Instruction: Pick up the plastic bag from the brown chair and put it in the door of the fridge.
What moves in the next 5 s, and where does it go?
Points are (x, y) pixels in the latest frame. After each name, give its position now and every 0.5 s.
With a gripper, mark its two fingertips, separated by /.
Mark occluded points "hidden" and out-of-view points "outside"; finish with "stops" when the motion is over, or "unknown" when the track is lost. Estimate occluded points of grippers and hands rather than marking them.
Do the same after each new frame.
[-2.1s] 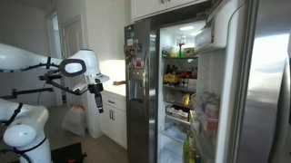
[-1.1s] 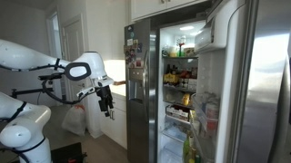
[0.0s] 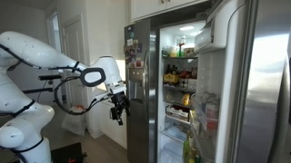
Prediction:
gripper: (122, 124)/(129, 116) (128, 137)/(137, 127) (133, 161)/(145, 150) outside outside outside outside outside outside outside outside

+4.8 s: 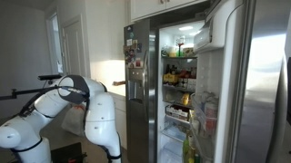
gripper: outside outside outside outside outside outside outside outside outside outside (162, 160)/(162, 160)

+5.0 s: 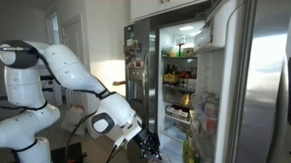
clear plastic bag with red contents: (162, 161) (166, 151) (170, 137) (174, 120) (177, 117) (178, 120) (176, 125) (177, 123) (190, 120) (203, 132) (203, 136)
gripper: (162, 160)/(162, 160) (161, 136)/(161, 136) (164, 125)/(164, 125) (170, 108)/(170, 108) (178, 84)/(178, 84) (179, 93)/(179, 93) (171, 113)/(171, 112) (172, 109)/(172, 109) (183, 98)/(183, 98) (196, 114)/(196, 114) (195, 119)/(195, 119)

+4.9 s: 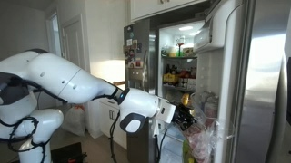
clear plastic bag with red contents: (205, 140) (197, 125) (200, 122) (210, 143) (208, 155) (188, 149) (174, 138) (168, 126) (169, 110) (175, 93) (174, 78)
gripper: (197, 121)/(197, 121) (192, 109)/(192, 109) (198, 101)/(198, 101) (204, 121)/(204, 121) (201, 133)/(201, 133) (183, 134)/(183, 133) (163, 123)/(163, 123) (159, 112)/(159, 112) (168, 103)/(168, 103) (176, 84)/(176, 84) (171, 62)/(170, 62)

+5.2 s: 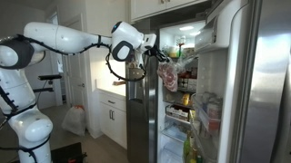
clear plastic bag with red contents: (172, 74) (173, 77) (174, 79) (179, 80) (186, 78) (190, 79) (195, 82) (198, 87) (199, 90) (199, 93) (199, 96)
gripper: (169, 61)/(169, 61) (170, 63)/(170, 63) (171, 67)/(171, 67) (175, 69)/(175, 69) (183, 67)/(183, 67) (189, 66)/(189, 66) (194, 70)/(194, 69) (199, 73)/(199, 73) (200, 73)/(198, 71) (201, 69)/(195, 65) (199, 63)/(192, 58)

